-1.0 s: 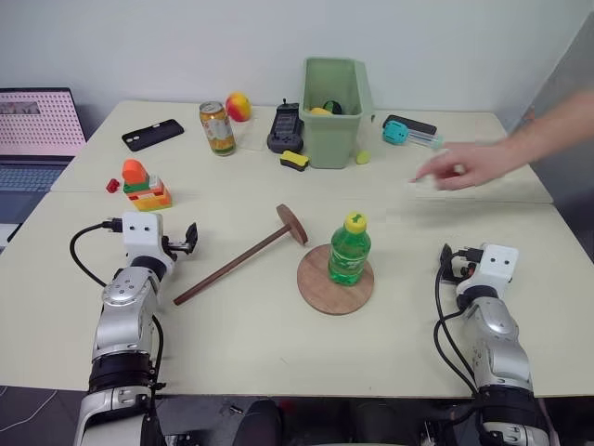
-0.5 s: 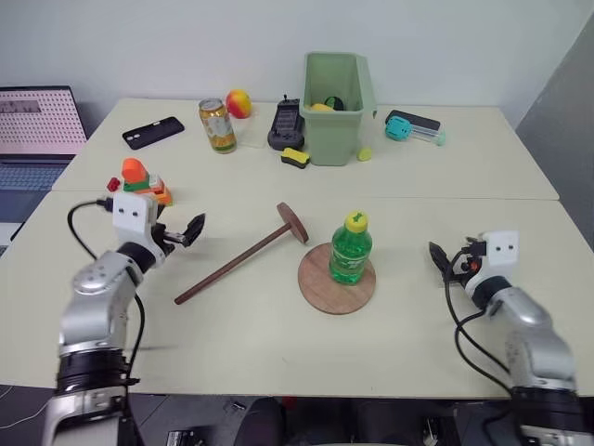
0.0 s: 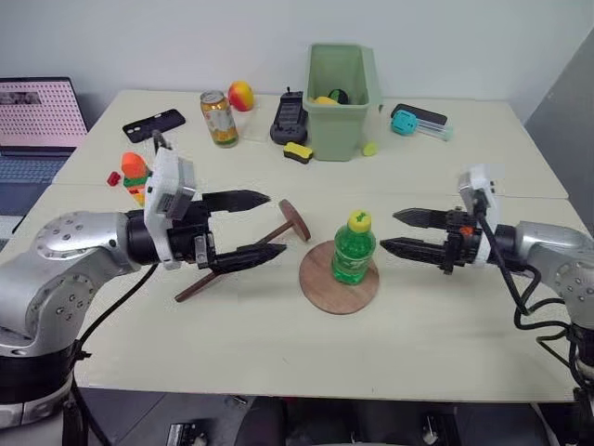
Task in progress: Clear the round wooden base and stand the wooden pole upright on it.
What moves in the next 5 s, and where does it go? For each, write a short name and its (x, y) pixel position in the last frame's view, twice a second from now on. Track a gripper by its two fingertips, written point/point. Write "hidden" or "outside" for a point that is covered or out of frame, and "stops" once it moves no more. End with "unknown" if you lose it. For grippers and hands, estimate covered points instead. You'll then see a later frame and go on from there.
green soda bottle with yellow cap: (353, 250) (353, 250) (354, 247) (388, 173) (403, 150) (405, 151) (413, 152) stops
left gripper: (271, 198)/(287, 246) (293, 214)/(307, 269) (300, 210)/(313, 268) (293, 187)/(309, 238) (288, 176)/(306, 224) (266, 172)/(288, 217) (257, 203)/(272, 237) (264, 224)/(274, 248) (272, 237)/(278, 248) (266, 233)/(272, 242) (267, 234)/(270, 247)
right gripper: (379, 242)/(392, 215) (347, 244)/(362, 213) (344, 226)/(362, 206) (384, 149)/(404, 137) (397, 125)/(418, 114) (399, 98)/(432, 84) (363, 224)/(381, 191) (347, 278)/(363, 239) (342, 285)/(358, 246) (338, 278)/(355, 241) (335, 278)/(353, 242)

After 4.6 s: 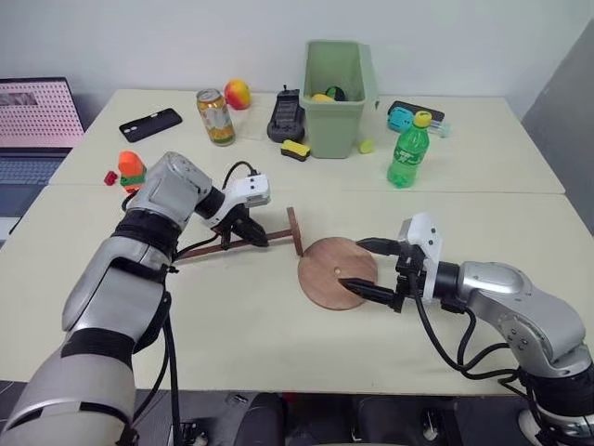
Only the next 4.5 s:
wooden pole with round cap: (253, 241) (253, 239) (253, 238) (261, 210) (295, 85) (325, 101) (336, 149) (343, 169) (342, 181) (343, 195)
left gripper: (264, 236)/(269, 245) (268, 234)/(270, 248) (273, 231)/(271, 250) (278, 210)/(277, 220) (308, 89)/(313, 94) (342, 103)/(350, 107) (351, 149)/(357, 154) (357, 166)/(363, 171) (355, 181)/(362, 186) (357, 201)/(364, 206)
right gripper: (338, 280)/(355, 242) (334, 278)/(352, 242) (330, 277)/(349, 241) (331, 276)/(349, 240) (344, 285)/(359, 244) (362, 318)/(378, 276) (362, 304)/(386, 266) stops

